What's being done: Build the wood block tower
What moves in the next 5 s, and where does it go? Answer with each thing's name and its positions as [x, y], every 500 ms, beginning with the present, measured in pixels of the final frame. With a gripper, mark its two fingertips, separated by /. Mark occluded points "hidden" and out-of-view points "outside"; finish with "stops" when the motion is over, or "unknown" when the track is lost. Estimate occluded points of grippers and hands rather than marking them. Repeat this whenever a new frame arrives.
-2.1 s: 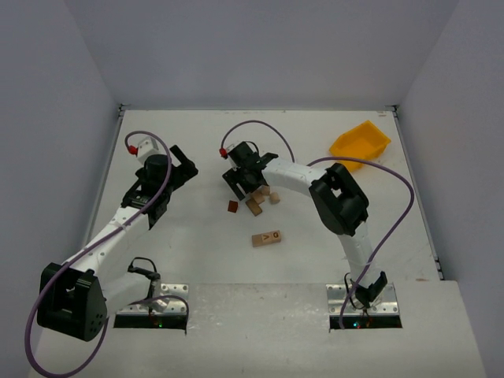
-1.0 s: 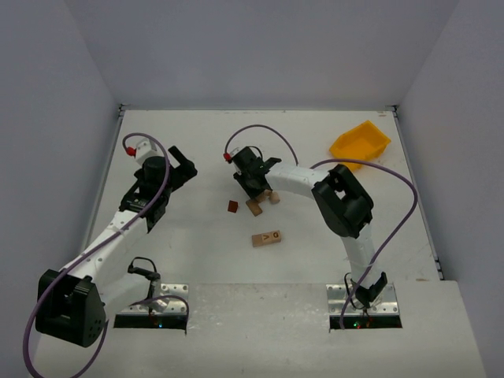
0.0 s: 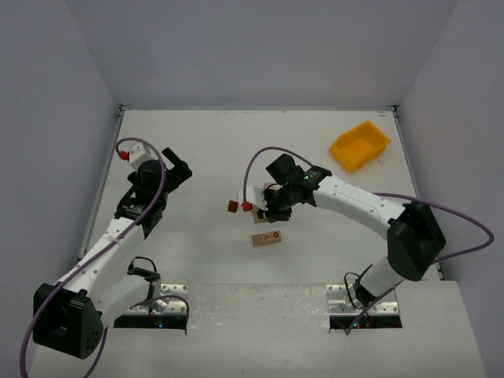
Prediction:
long light wooden block: [266, 215] [267, 225] [267, 233] stops
robot's right gripper: [268, 220]/[267, 213] [272, 235]/[271, 228] [270, 239]/[268, 232] [269, 239]/[267, 233] [267, 239]/[266, 233] [267, 240]/[265, 233] [267, 239]/[265, 232] [267, 240]/[265, 232] [267, 241]/[264, 232] [268, 244]/[265, 230] [272, 247]/[267, 226]

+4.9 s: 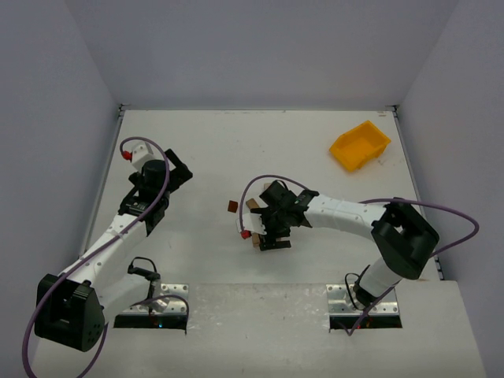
robot's left gripper: [160, 179]/[184, 166] [160, 179]/[184, 166] [160, 179]/[184, 166] [160, 179]/[184, 166] [160, 179]/[184, 166] [160, 179]/[184, 166] [160, 179]/[184, 166] [161, 179]/[185, 166] [166, 171]/[190, 159] [169, 170]/[193, 159] [171, 171]/[194, 160]
robot's right gripper: [272, 248]/[267, 226] [274, 246]/[269, 225] [278, 250]/[273, 230] [279, 252]/[274, 232] [274, 244]/[270, 223] [273, 241]/[269, 219] [274, 240]/[270, 219] [270, 241]/[266, 214] [229, 189]/[237, 161] [239, 196]/[261, 179] [249, 210]/[262, 201]

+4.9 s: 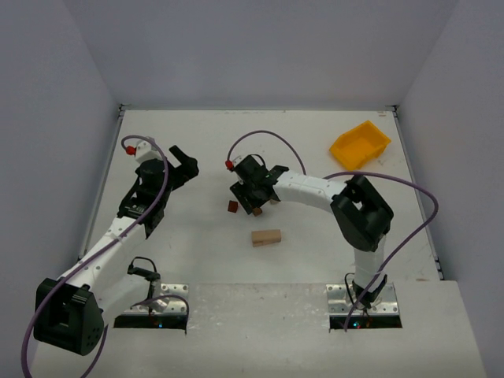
medium brown wooden block: [254, 206] [254, 206] [250, 198] [251, 199] [258, 210] [268, 225] [267, 229] stops
robot's right gripper: [247, 207]/[261, 198] [249, 210]/[261, 204] [249, 203]/[254, 200] [229, 179]/[230, 172] [264, 222]/[264, 216] [265, 229]/[264, 222] [266, 236]/[265, 229] [265, 237]/[265, 230] stops

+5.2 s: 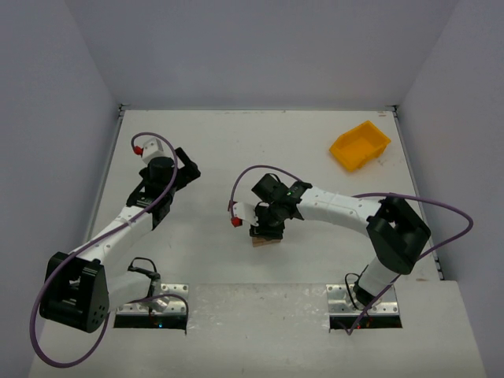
robot's left gripper: [171, 176]/[195, 165] [171, 176]/[195, 165] [171, 176]/[195, 165] [171, 176]/[195, 166] [172, 176]/[196, 166] [172, 176]/[196, 166] [173, 176]/[197, 166] [177, 170]/[200, 161] [180, 168]/[203, 160] stops
robot's right gripper: [266, 240]/[266, 229] [270, 245]/[269, 230] [273, 244]/[271, 228] [274, 242]/[272, 226] [275, 241]/[272, 225] [275, 240]/[273, 224] [273, 233]/[270, 213] [238, 162]/[253, 135] [261, 163]/[287, 156] [261, 186]/[279, 183] [262, 187]/[276, 185]

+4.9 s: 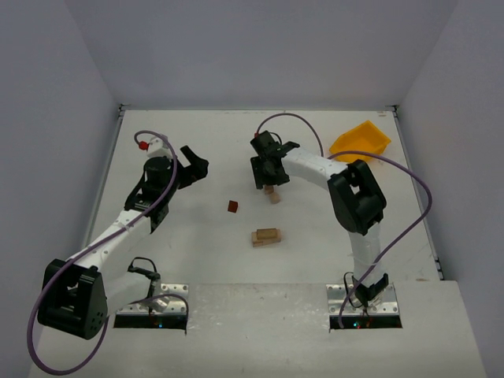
small light wooden cube: [269, 188] [268, 187] [267, 193] [263, 219] [263, 229] [264, 227] [267, 230] [267, 230] [267, 230] [268, 231] hidden
robot's right gripper: [261, 186]/[276, 184] [265, 187]/[271, 186] [261, 181]/[267, 180] [259, 220]/[261, 214] [267, 235]/[266, 229] [266, 230]/[266, 224] [268, 235]/[268, 229] stops

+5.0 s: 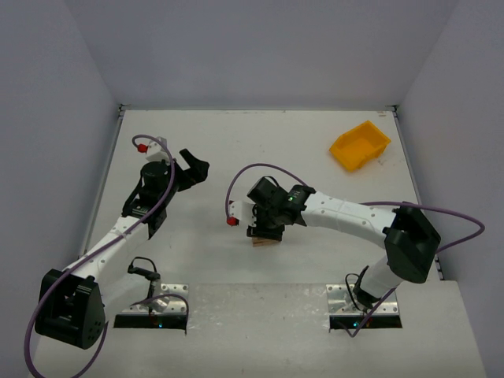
robot's right gripper: [267, 238]/[267, 226] [268, 238]/[269, 223] [268, 237]/[269, 221] [268, 236]/[270, 219] [268, 237]/[270, 220] [265, 232]/[267, 211] [266, 190]/[287, 171] [273, 194]/[296, 187] [270, 200]/[286, 196] [271, 201]/[281, 197] [274, 202]/[279, 199]

